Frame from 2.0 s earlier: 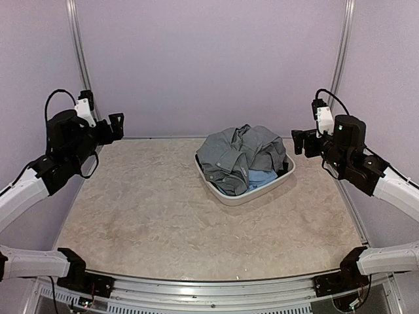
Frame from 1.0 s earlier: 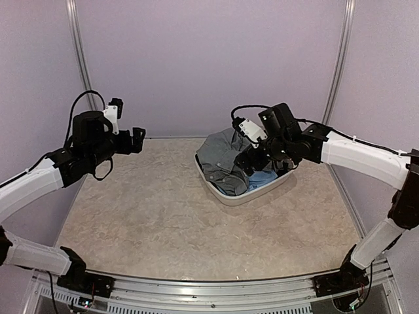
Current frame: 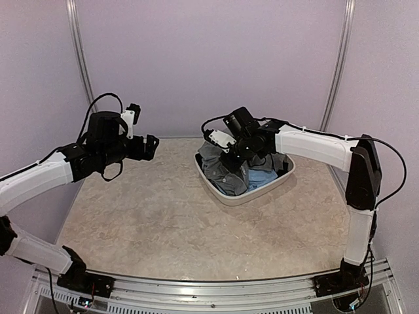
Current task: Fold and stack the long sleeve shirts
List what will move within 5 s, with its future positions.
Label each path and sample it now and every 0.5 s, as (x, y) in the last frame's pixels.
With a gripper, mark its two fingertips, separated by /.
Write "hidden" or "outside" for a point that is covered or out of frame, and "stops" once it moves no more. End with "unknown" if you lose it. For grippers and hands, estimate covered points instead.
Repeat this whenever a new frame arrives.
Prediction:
gray long sleeve shirt: (240, 157) (238, 156) (238, 156) (238, 156) (242, 155) (277, 146) (281, 145) (281, 145) (281, 145) (284, 135) (279, 106)
white laundry basket: (245, 174) (245, 174) (245, 174) (245, 174) (248, 174) (282, 165) (286, 164) stops
light blue shirt: (252, 172) (252, 172) (252, 172) (252, 172) (255, 171) (280, 162) (283, 161) (283, 161) (283, 160) (281, 158) (277, 150)
black garment: (267, 171) (267, 171) (267, 171) (267, 171) (270, 170) (304, 161) (308, 159) stops
robot's left gripper: (133, 138)/(159, 142) (146, 145)/(170, 146) (142, 142)/(167, 144) (141, 141)/(166, 143) (139, 139)/(164, 141) (139, 138)/(164, 140) (138, 138)/(163, 140) (138, 138)/(163, 140) (138, 138)/(163, 140) (139, 137)/(164, 139) (173, 115)/(199, 122)
robot's right gripper: (224, 161)/(224, 161) (233, 149)/(252, 134) (290, 149)/(308, 145) (286, 155)/(297, 153) (290, 161)/(291, 160) (323, 167)/(324, 167) (323, 152)/(339, 154) (255, 151)/(269, 145) (251, 166)/(259, 161) (248, 134)/(248, 134) (242, 26)/(242, 26)

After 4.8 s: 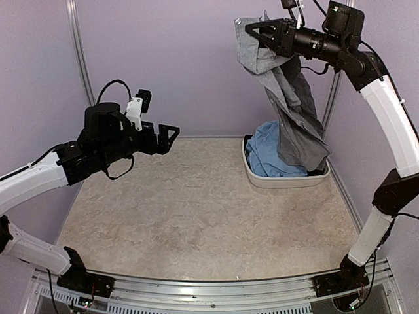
gray long sleeve shirt: (289, 95) (263, 122) (246, 142) (248, 138) (191, 137) (176, 178) (206, 211) (213, 207) stops
robot's left gripper: (154, 126)/(179, 130) (209, 119)/(235, 128) (197, 139)/(227, 151) (209, 136)/(215, 138) (154, 60)/(154, 60) (188, 55)/(188, 55) (237, 126)/(237, 126) (235, 122)/(235, 122) (236, 123)/(236, 123) (239, 125)/(239, 125) (240, 129)/(240, 129)
robot's right gripper: (246, 30)/(246, 30) (221, 61)/(221, 61) (240, 52)/(240, 53) (244, 54)/(245, 54) (264, 55)/(267, 56) (263, 90)/(271, 88) (252, 143)/(262, 134) (245, 164)/(257, 150) (235, 171)/(246, 157) (228, 164)/(240, 154) (227, 158)/(233, 154)

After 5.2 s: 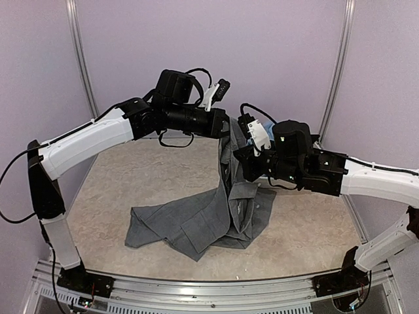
gray long sleeve shirt: (215, 209) (237, 194) (264, 201) (264, 201) (264, 201) (264, 201) (259, 196) (245, 178) (233, 160) (221, 145) (205, 161)
robot's left gripper: (239, 129)/(239, 129) (215, 126)/(233, 127) (204, 195)/(222, 212) (227, 235)/(235, 251) (235, 238)/(241, 251) (238, 234)/(242, 244) (235, 239)/(235, 239) (134, 80)/(134, 80) (100, 79)/(100, 79) (57, 76)/(57, 76) (86, 86)/(86, 86)
robot's right gripper: (234, 153)/(235, 153) (296, 125)/(296, 125) (303, 140)/(303, 140) (301, 139)/(301, 138) (300, 138)/(300, 138) (299, 139)/(299, 139) (299, 139)/(299, 138) (319, 96)/(319, 96) (320, 88)/(320, 88) (357, 64)/(357, 64) (298, 84)/(298, 84)

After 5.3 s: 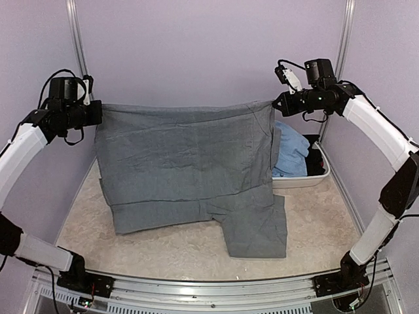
gray long sleeve shirt: (196, 169) (205, 160) (193, 149) (198, 167) (202, 184) (197, 196) (191, 208) (197, 185) (202, 185) (208, 191) (208, 191)
robot's left gripper: (100, 111)/(100, 111) (93, 128)/(93, 128) (69, 89)/(69, 89) (109, 134)/(110, 134) (115, 138)/(115, 138) (102, 144)/(102, 144) (114, 158)/(114, 158) (109, 126)/(109, 126) (120, 123)/(120, 123) (111, 146)/(132, 141) (118, 151)/(141, 151)
robot's right gripper: (274, 104)/(274, 104) (273, 122)/(273, 122) (304, 84)/(305, 84) (263, 127)/(263, 127) (267, 132)/(267, 132) (268, 176)/(268, 176) (268, 192)/(268, 192) (263, 126)/(263, 126) (255, 108)/(255, 108) (244, 142)/(263, 133) (246, 226)/(258, 210)

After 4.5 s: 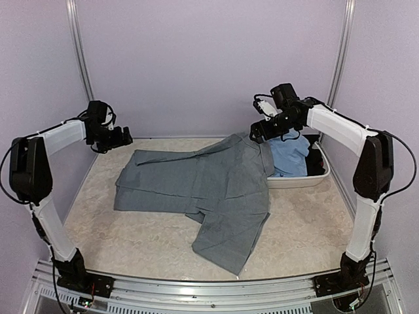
gray long sleeve shirt: (208, 191) (208, 191) (208, 191) (208, 190) (208, 190) (208, 190) (208, 191) (204, 202) (200, 218) (204, 221) (208, 221)
robot's left gripper: (113, 147)/(133, 141) (116, 147)/(139, 146) (127, 156)/(150, 158) (129, 162)/(151, 165) (143, 172)/(165, 179) (141, 170)/(163, 175) (139, 170)/(161, 175) (137, 168)/(159, 177) (152, 173)/(171, 191) (178, 210)/(192, 236) (177, 240)/(194, 260)
robot's right gripper: (250, 138)/(268, 131) (244, 222)/(257, 206) (251, 227)/(261, 216) (251, 220)/(253, 218) (240, 230)/(246, 221) (225, 278)/(233, 257) (228, 262)/(228, 261) (227, 256)/(227, 256) (276, 201)/(277, 200) (287, 186)/(287, 186) (289, 176)/(289, 176)

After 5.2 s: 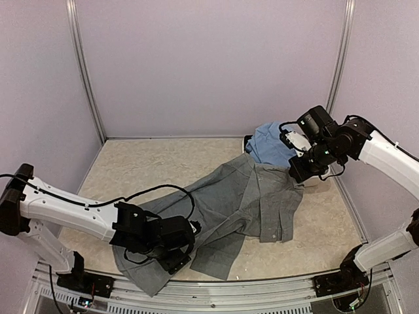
robot's left gripper: (170, 246)/(185, 264) (163, 257)/(178, 276) (157, 260)/(166, 273) (158, 260)/(164, 268) (153, 252)/(154, 254) (149, 241)/(151, 243) (145, 237)/(152, 246) (158, 217)/(171, 226) (197, 183)/(215, 190) (196, 181)/(217, 186) (181, 199)/(202, 204)
robot's right gripper: (291, 174)/(291, 173) (289, 174)/(289, 174) (285, 174)/(285, 174) (284, 172)/(284, 172) (281, 174)/(281, 174) (271, 171)/(271, 171) (265, 170)/(266, 170) (260, 169)/(261, 168) (260, 169)/(273, 161) (267, 195)/(284, 187) (242, 230)/(255, 213)

